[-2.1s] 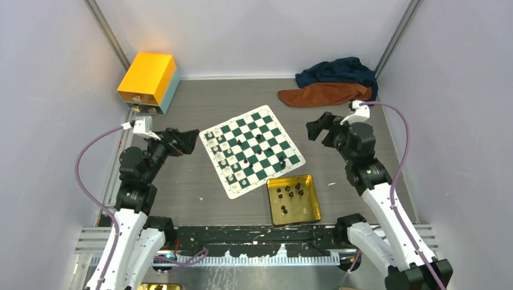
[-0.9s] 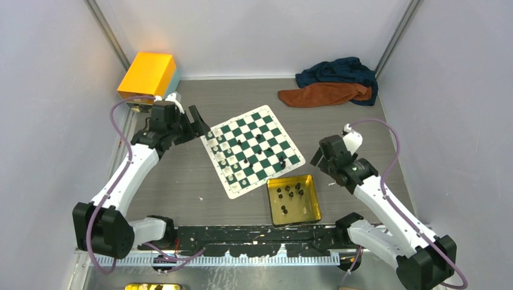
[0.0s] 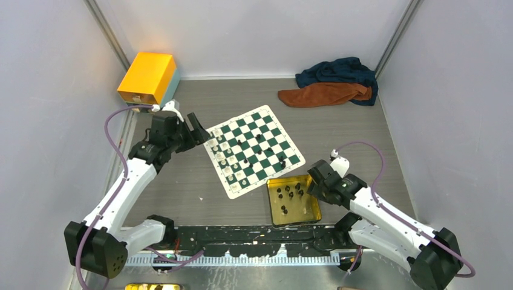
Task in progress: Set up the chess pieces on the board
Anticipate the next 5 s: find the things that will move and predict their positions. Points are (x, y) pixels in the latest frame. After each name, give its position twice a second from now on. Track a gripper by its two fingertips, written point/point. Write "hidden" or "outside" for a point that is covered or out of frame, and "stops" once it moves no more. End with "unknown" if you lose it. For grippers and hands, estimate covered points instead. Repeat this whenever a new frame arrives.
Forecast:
gold metal tray: (293, 200) (294, 200) (294, 197) (298, 199) (302, 178) (306, 152) (319, 133) (319, 129) stops
left gripper: (192, 113)/(209, 138) (191, 118)/(209, 142) (188, 118)/(206, 142) (188, 118)/(206, 142) (191, 101)/(210, 125) (196, 93)/(212, 120) (199, 93)/(213, 120) (203, 93)/(214, 121) (206, 95)/(215, 123) stops
right gripper: (308, 171)/(309, 192) (307, 173)/(310, 195) (312, 181)/(314, 198) (320, 186)/(320, 202) (330, 173)/(329, 187) (328, 148)/(327, 161) (337, 131)/(335, 141) (335, 128)/(332, 136) (338, 126)/(336, 134) (335, 126)/(337, 135) (327, 126)/(336, 137)

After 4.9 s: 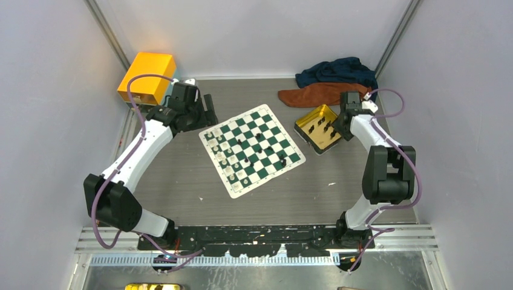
black chess piece: (284, 163) (284, 163) (284, 163) (284, 163) (284, 163) (284, 163) (285, 160) (287, 152) (287, 139) (282, 136) (279, 135)
right gripper: (333, 125)/(342, 137) (302, 129)/(311, 136) (286, 142)/(295, 146) (281, 156)/(289, 158) (280, 160)/(287, 161) (281, 160)/(286, 160) (283, 159)/(288, 159) (285, 150)/(290, 150) (284, 137)/(289, 137) (279, 134)/(284, 134) (277, 133)/(282, 133)

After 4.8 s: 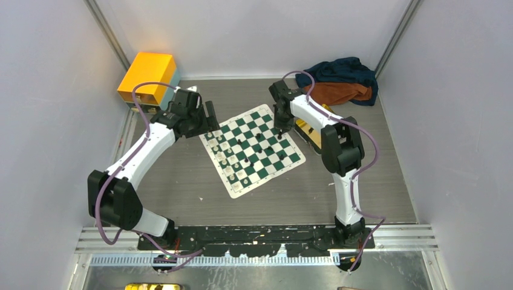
right gripper: (277, 133)/(282, 133) (277, 132)/(281, 132) (276, 131)/(283, 131) (274, 132)/(281, 132) (271, 132)/(279, 132) (269, 132)/(276, 132) (266, 133)/(274, 132) (264, 133)/(271, 133) (261, 134)/(269, 133) (259, 134)/(267, 133) (256, 134)/(264, 134)

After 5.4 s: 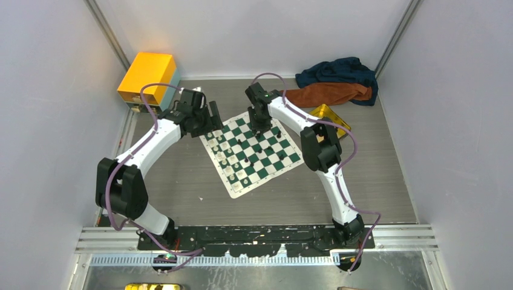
black chess piece: (259, 136) (259, 136) (259, 136) (260, 134) (264, 127) (264, 123) (259, 126) stops
right gripper: (254, 135)/(262, 134) (255, 134)/(262, 133) (256, 134)/(262, 133) (257, 132)/(263, 132) (262, 124)/(267, 124) (265, 119)/(270, 118) (261, 121)/(268, 120) (255, 125)/(263, 124) stops

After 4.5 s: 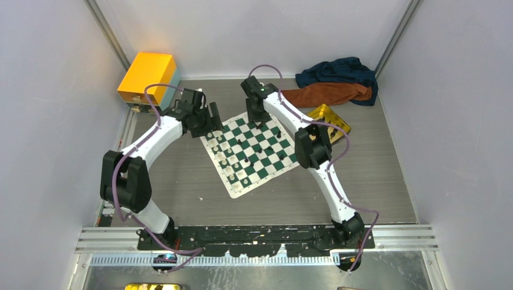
left gripper: (213, 103)/(221, 128) (214, 103)/(221, 128) (213, 103)/(221, 129) (212, 104)/(220, 129) (213, 102)/(222, 127) (225, 105)/(225, 123) (240, 113)/(229, 123) (244, 114)/(235, 124) (249, 116)/(241, 126) stops

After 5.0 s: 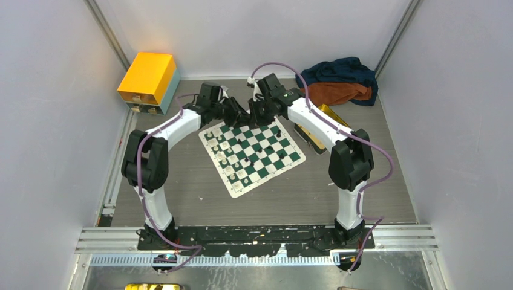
black chess piece: (252, 126) (251, 127) (252, 119) (254, 112) (255, 107) (255, 107) (256, 108) (256, 107) (258, 105) stops
left gripper: (251, 118)/(245, 127) (250, 123)/(244, 130) (252, 115)/(247, 124) (254, 108)/(251, 117) (256, 103)/(254, 113) (257, 103)/(255, 112) (259, 104)/(256, 112) (260, 103)/(256, 112) (261, 101)/(257, 110) (260, 100)/(256, 110) (248, 102)/(243, 112)
right gripper: (250, 125)/(256, 126) (249, 126)/(254, 127) (251, 119)/(255, 121) (252, 112)/(256, 115) (253, 107)/(257, 111) (254, 107)/(257, 111) (255, 107)/(258, 112) (256, 107)/(258, 111) (257, 105)/(259, 109) (257, 103)/(260, 107) (257, 99)/(261, 102)

